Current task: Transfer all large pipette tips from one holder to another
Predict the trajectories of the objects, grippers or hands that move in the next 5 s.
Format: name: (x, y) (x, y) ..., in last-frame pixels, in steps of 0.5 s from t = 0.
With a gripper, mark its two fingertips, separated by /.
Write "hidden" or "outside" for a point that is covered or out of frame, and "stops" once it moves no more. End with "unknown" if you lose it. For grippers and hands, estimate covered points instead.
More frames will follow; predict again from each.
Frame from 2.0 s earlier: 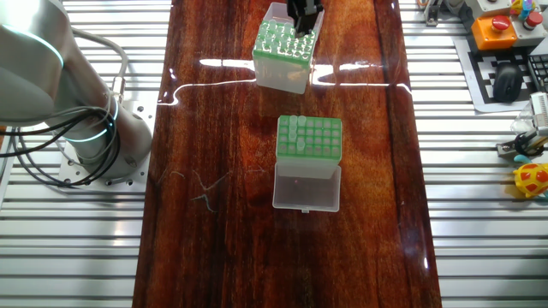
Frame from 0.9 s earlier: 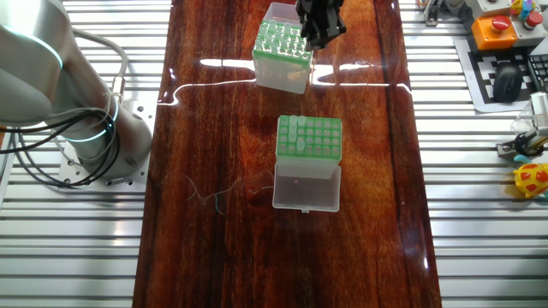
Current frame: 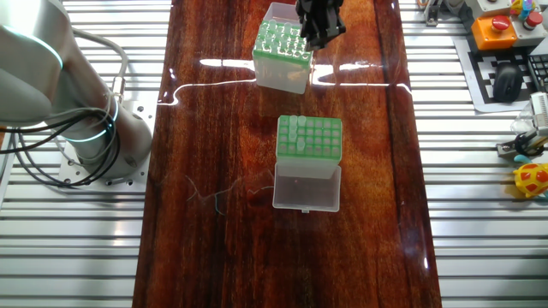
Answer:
gripper: (305, 36)/(310, 49) (306, 38)/(310, 47) (306, 38)/(310, 47) (306, 38)/(310, 47) (305, 37)/(309, 46) (309, 28)/(312, 36) (308, 28)/(311, 37) (299, 21)/(306, 35) (299, 20)/(304, 31) (294, 19)/(297, 26) (291, 20)/(294, 27)

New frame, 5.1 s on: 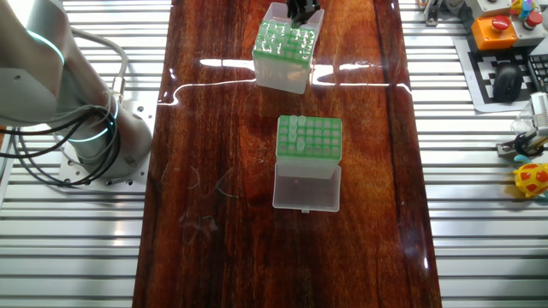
large clear pipette tip: (289, 48) (289, 48) (289, 48) (289, 45) (289, 36) (288, 19) (288, 12) (287, 13) (291, 20) (299, 31) (305, 38)
gripper: (291, 20)/(294, 27) (290, 25)/(292, 32) (288, 28)/(291, 35) (289, 27)/(290, 31) (289, 13)/(291, 17) outside outside outside outside (304, 7)/(307, 10) (306, 11)/(309, 15)

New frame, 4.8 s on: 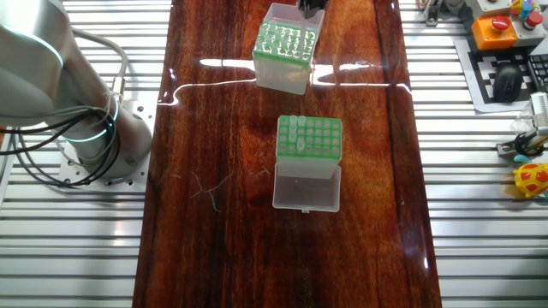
large clear pipette tip: (302, 35) (309, 43) (316, 64) (316, 77) (312, 105) (309, 115) (305, 122) (303, 126) (302, 139) (301, 145) (301, 145)
gripper: (305, 11)/(308, 15) (314, 27)/(317, 31) (321, 43)/(324, 47) (321, 58)/(323, 63) (317, 82)/(320, 87) (314, 96)/(316, 100) (304, 101)/(307, 105) (306, 104)/(308, 109) (307, 108)/(312, 116) (304, 104)/(313, 119) (304, 104)/(313, 119)

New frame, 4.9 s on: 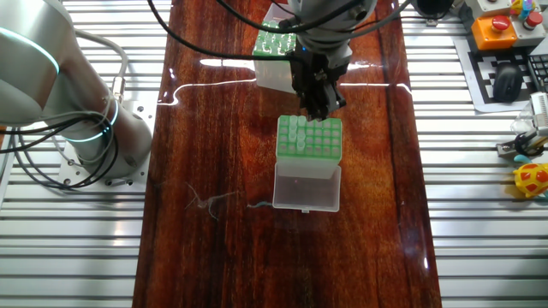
gripper: (304, 104)/(313, 119) (304, 104)/(313, 119) (304, 104)/(313, 119) (305, 103)/(313, 118) (315, 85)/(320, 95) (315, 76)/(319, 85) (318, 48)/(321, 57) (320, 49)/(324, 57) (320, 49)/(325, 58) (298, 37)/(302, 45) (292, 31)/(295, 39)

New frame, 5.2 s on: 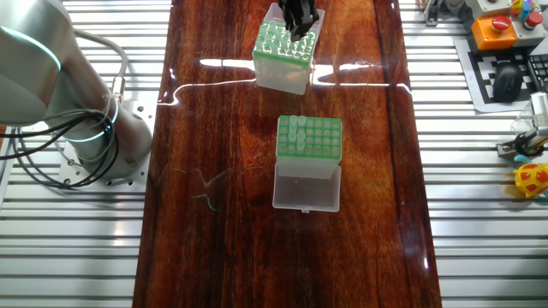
large clear pipette tip: (277, 56) (277, 56) (277, 56) (277, 56) (277, 56) (277, 56) (277, 56) (281, 46) (285, 37) (290, 20) (292, 19)
gripper: (291, 31)/(294, 38) (294, 34)/(298, 42) (292, 34)/(295, 42) (288, 35)/(291, 42) (283, 38)/(287, 46) (280, 40)/(283, 47) (280, 41)/(281, 45) (283, 38)/(284, 40) (286, 19)/(287, 22) outside outside

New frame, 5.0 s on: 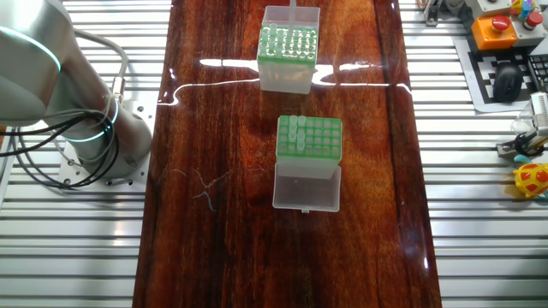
large clear pipette tip: (292, 19) (292, 30) (296, 47) (302, 71) (307, 90) (304, 109) (304, 115) (302, 116) (301, 117) (302, 125) (301, 139)
gripper: outside (292, 13)/(294, 16) (297, 44)/(300, 47) (299, 56)/(302, 59) (301, 81)/(303, 84) (300, 90)/(302, 93) (300, 92)/(302, 95) (297, 91)/(300, 95) (293, 96)/(296, 99) (299, 104)/(302, 107) (294, 96)/(306, 112)

